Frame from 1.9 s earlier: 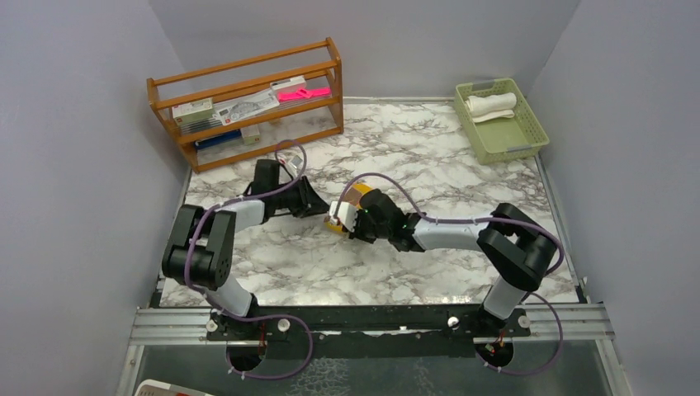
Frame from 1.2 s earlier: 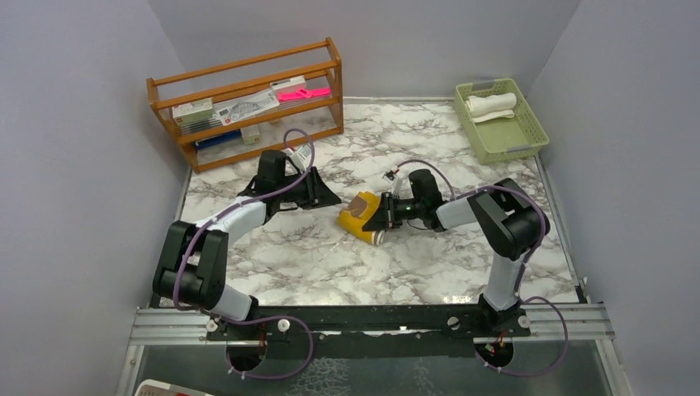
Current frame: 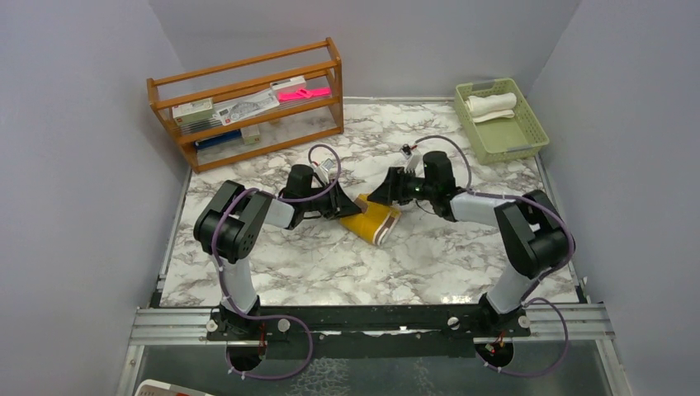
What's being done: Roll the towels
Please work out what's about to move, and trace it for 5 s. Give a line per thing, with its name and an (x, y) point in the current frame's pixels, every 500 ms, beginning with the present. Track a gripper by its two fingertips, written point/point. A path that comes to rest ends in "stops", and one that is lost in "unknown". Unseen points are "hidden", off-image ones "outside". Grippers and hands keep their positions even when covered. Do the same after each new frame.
yellow towel: (370, 220) (367, 216) (369, 215) (369, 212) (375, 208) (378, 218) (380, 218) (381, 219) (379, 216) (370, 185) (359, 165)
robot's left gripper: (358, 212)/(361, 210) (358, 211)/(361, 210) (358, 211)/(362, 209) (346, 199)/(353, 196) (345, 196)/(353, 194) (349, 209)/(362, 203) (360, 210)/(372, 202) (367, 208)/(376, 200) (372, 206)/(374, 204) (364, 169)/(368, 169) (357, 128)/(360, 132)
robot's right gripper: (368, 198)/(379, 196) (352, 234)/(358, 212) (363, 235)/(366, 220) (360, 230)/(362, 224) (374, 207)/(377, 205) (380, 216)/(381, 217) (381, 214)/(382, 216) (383, 219)/(383, 222) (382, 211)/(384, 218) (386, 180)/(398, 170) (380, 170)/(381, 157)

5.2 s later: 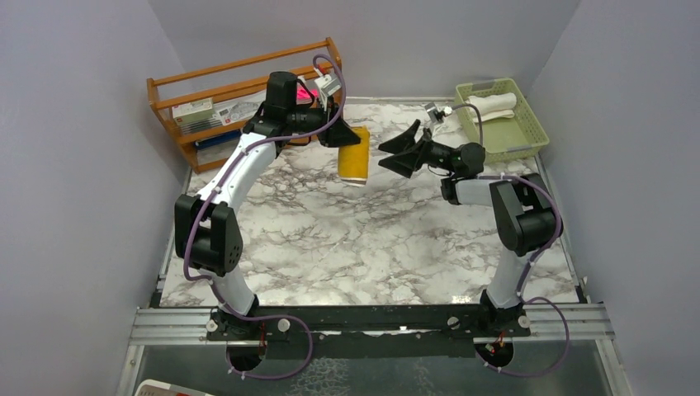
yellow towel: (353, 155) (354, 143) (351, 140) (347, 139) (361, 162) (382, 189) (382, 189) (383, 188) (378, 190) (372, 191) (377, 185)
robot's left gripper: (357, 135)/(359, 138) (358, 123)/(362, 128) (363, 126)/(366, 131) (349, 119)/(352, 123) (369, 147)/(371, 149) (376, 171)/(378, 172) (377, 169)/(379, 170) (377, 169)/(379, 170) (365, 172)/(371, 172) (329, 183)/(337, 180) (326, 169)/(336, 167)
robot's right gripper: (380, 161)/(379, 147) (364, 162)/(366, 141) (358, 158)/(353, 142) (374, 167)/(368, 153) (398, 144)/(420, 125) (392, 195)/(404, 181) (387, 196)/(393, 186) (385, 193)/(387, 190) (381, 192)/(382, 191) (380, 192)/(381, 191) (415, 153)/(416, 153)

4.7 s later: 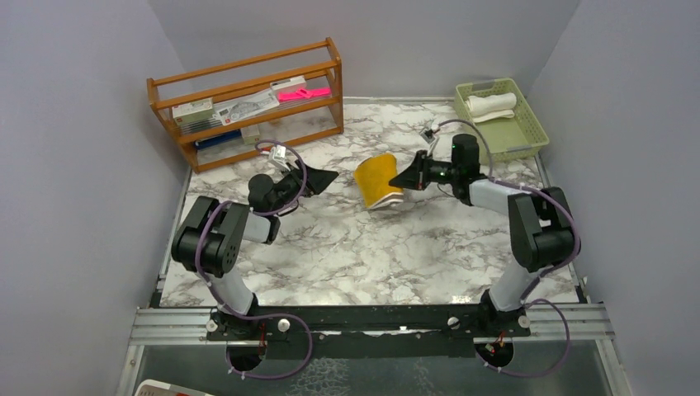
yellow towel: (378, 182) (376, 188) (373, 192) (365, 178) (357, 164) (340, 203) (324, 242) (314, 260) (318, 257) (327, 254) (329, 252)
robot's left gripper: (326, 172)/(336, 171) (327, 173)/(337, 171) (325, 189)/(336, 186) (325, 203)/(335, 197) (298, 175)/(311, 170) (283, 187)/(297, 180) (290, 215)/(302, 207) (285, 209)/(298, 201) (273, 218)/(282, 210) (307, 241)/(315, 234) (301, 206)/(308, 202)
robot's right gripper: (391, 181)/(392, 181) (409, 166)/(411, 165) (376, 196)/(377, 195) (359, 195)/(360, 194) (372, 162)/(373, 160) (352, 223)/(351, 221) (332, 253)/(331, 251) (321, 274)/(320, 273) (328, 268)/(328, 267) (331, 263)/(331, 263) (337, 260)/(338, 259)

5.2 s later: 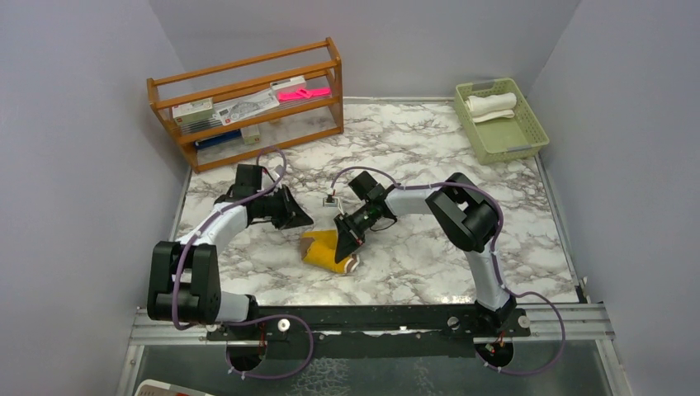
yellow towel: (329, 252) (331, 252) (343, 227) (347, 195) (342, 200) (335, 202) (332, 203) (332, 205) stops
robot's left gripper: (312, 221)/(313, 220) (317, 253)/(318, 252) (339, 215)/(340, 215) (342, 181)/(342, 180) (333, 179)/(333, 179) (319, 169)/(322, 168) (338, 193)/(338, 192) (334, 203)/(334, 203) (319, 211)/(320, 211) (295, 183)/(295, 183) (327, 210)/(328, 209)
robot's right gripper: (337, 260)/(338, 259) (338, 260)/(338, 259) (348, 232)/(348, 232) (343, 205)/(344, 204) (337, 212)/(337, 211) (335, 217)/(335, 216) (336, 217)/(336, 216) (335, 216)/(335, 216) (330, 223)/(330, 222) stops

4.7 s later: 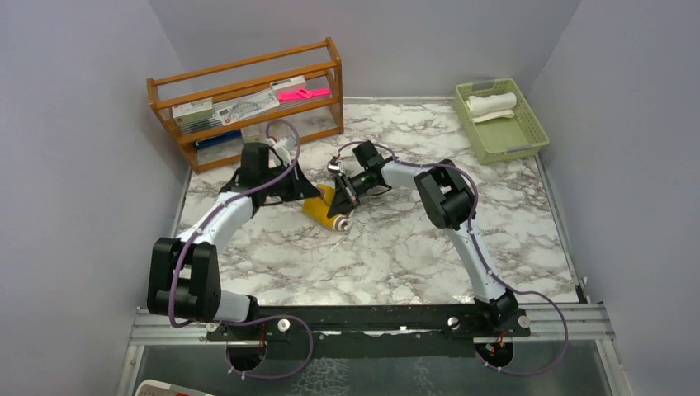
yellow towel: (327, 208) (328, 209) (330, 210) (331, 210) (331, 210) (332, 208) (332, 207) (331, 206) (331, 206) (338, 204) (347, 202)
robot's left gripper: (319, 192)/(319, 192) (327, 199)/(327, 199) (323, 203)/(324, 203) (324, 207)/(324, 207) (325, 206)/(325, 205) (325, 205)/(326, 205) (326, 205)/(326, 205) (327, 204)/(327, 204) (327, 204)/(328, 204) (317, 200)/(318, 200) (298, 193)/(301, 191)
robot's right gripper: (329, 220)/(329, 220) (331, 222)/(331, 222) (332, 223)/(332, 224) (332, 223)/(332, 224) (331, 218)/(337, 220) (352, 207)/(364, 198) (335, 235)/(336, 210) (333, 226)/(332, 204) (327, 228)/(325, 211) (327, 219)/(328, 216) (346, 202)/(348, 201)

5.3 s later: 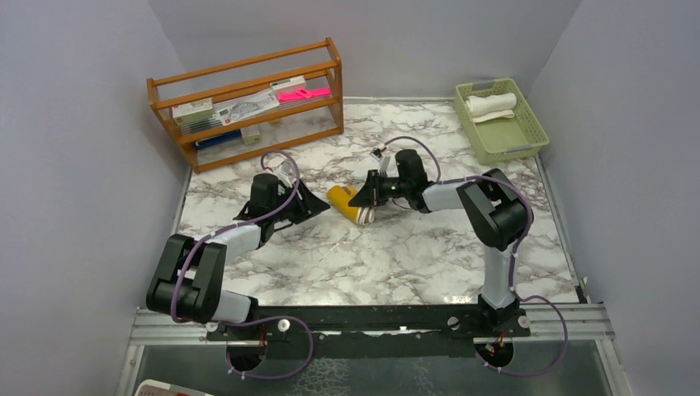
yellow towel: (351, 205) (356, 208) (359, 211) (362, 192) (366, 174) (366, 168) (364, 168) (365, 167) (360, 164) (370, 154) (456, 117)
robot's left gripper: (320, 209)/(328, 205) (332, 209)/(345, 199) (345, 201)/(351, 196) (354, 192)/(358, 190) (362, 156)/(366, 157) (363, 150)/(367, 153) (366, 150)/(369, 153) (365, 148)/(369, 151) (355, 145)/(360, 148) (345, 140)/(355, 145) (303, 102)/(327, 104)
robot's right gripper: (350, 204)/(351, 204) (356, 208)/(356, 209) (357, 209)/(358, 210) (355, 200)/(362, 203) (360, 173)/(373, 162) (370, 170)/(380, 156) (367, 182)/(364, 174) (367, 183)/(362, 171) (356, 177)/(356, 170) (348, 169)/(349, 167) (452, 121)/(454, 122)

